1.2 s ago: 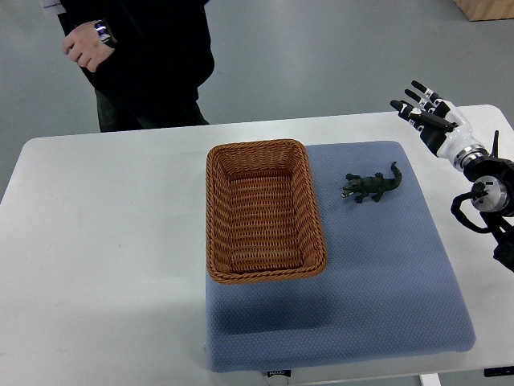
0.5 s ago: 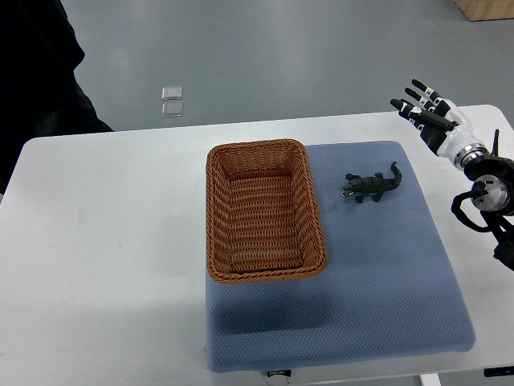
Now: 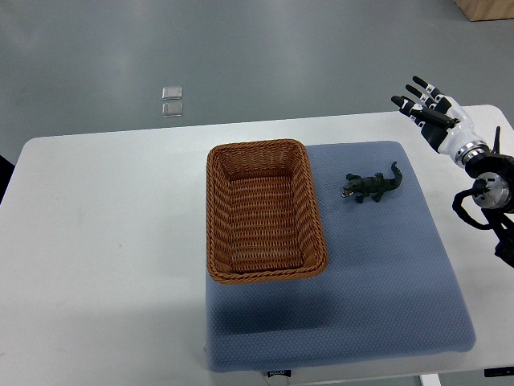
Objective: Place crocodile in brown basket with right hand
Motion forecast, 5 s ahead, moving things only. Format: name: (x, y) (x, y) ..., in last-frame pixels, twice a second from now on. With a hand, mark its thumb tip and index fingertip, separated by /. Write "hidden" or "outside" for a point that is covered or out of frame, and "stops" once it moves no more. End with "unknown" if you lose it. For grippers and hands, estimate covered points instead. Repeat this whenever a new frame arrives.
dark green toy crocodile: (373, 185) (373, 185) (373, 185) (373, 185) (373, 185) (373, 185) (373, 185) (373, 185) (375, 176) (378, 165) (363, 142)
white and black robot hand: (393, 99)/(414, 78) (394, 98)/(416, 77) (390, 101)/(412, 78) (357, 148)/(355, 95) (374, 188)/(349, 141) (382, 204)/(347, 160) (382, 204)/(347, 163) (382, 205)/(347, 167) (383, 194)/(353, 161) (385, 181)/(361, 153) (369, 158)/(348, 131)

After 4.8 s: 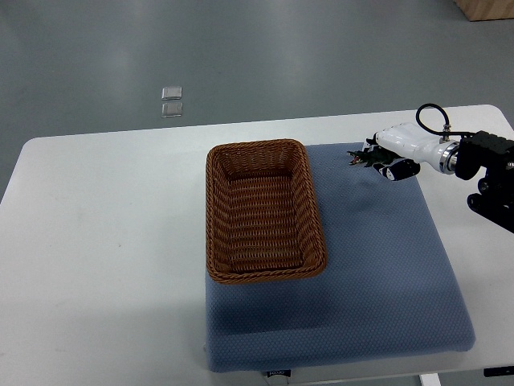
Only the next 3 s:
dark green toy crocodile: (380, 157) (338, 122) (270, 144) (256, 178) (258, 202) stops
white and black robot hand: (385, 172)/(365, 146) (347, 138)/(324, 109) (278, 157)/(253, 131) (266, 188)/(237, 159) (278, 195)/(237, 151) (305, 153)/(278, 102) (356, 101)/(369, 58)

